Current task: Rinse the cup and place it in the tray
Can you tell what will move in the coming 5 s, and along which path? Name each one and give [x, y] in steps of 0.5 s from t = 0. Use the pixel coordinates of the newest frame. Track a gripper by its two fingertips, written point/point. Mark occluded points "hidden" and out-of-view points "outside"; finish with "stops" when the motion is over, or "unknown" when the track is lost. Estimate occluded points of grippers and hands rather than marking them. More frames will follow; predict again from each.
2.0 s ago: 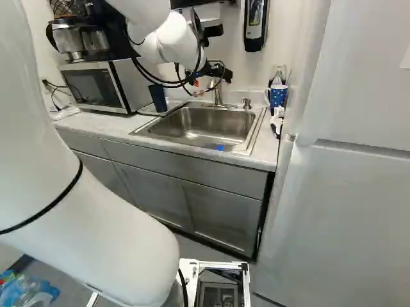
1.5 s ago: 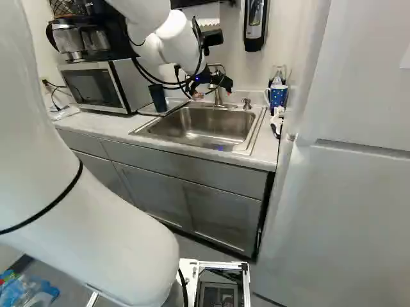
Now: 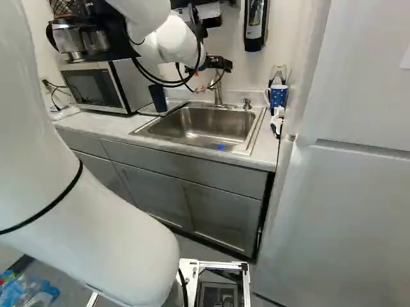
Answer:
black robot gripper: [197, 75]/[228, 72] [198, 61]/[227, 59] [196, 57]/[224, 55] [193, 56]/[220, 55] [190, 57]/[216, 56] [188, 60]/[214, 59] [188, 64]/[214, 63] [187, 64]/[213, 64] [187, 63]/[214, 62] [188, 63]/[217, 62] [190, 67]/[221, 66]

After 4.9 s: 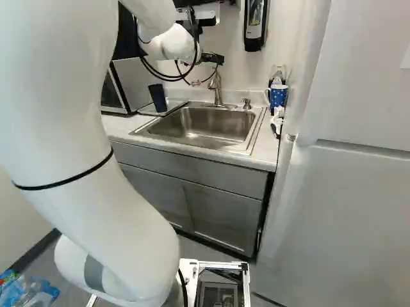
metal faucet handle: [217, 71] [217, 71] [217, 71] [217, 71] [217, 71] [217, 71] [218, 71] [223, 70] [229, 69] [227, 68] [219, 68]
black robot gripper: [190, 65]/[220, 64] [193, 78]/[224, 78] [191, 93]/[224, 94] [190, 96]/[223, 98] stops

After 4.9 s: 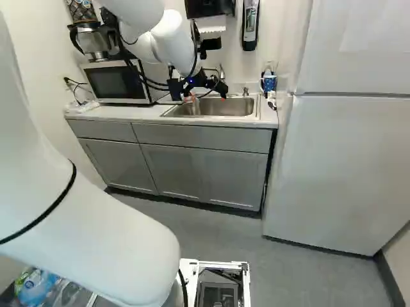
metal faucet handle: [222, 68] [211, 67] stops
black robot gripper: [190, 98]/[223, 100] [190, 98]/[223, 100] [190, 98]/[223, 100] [190, 99]/[223, 102] [188, 104]/[221, 106] [185, 112]/[217, 113] [183, 120]/[213, 121] [180, 129]/[209, 129] [176, 137]/[205, 138] [174, 143]/[203, 144] [174, 145]/[203, 146]

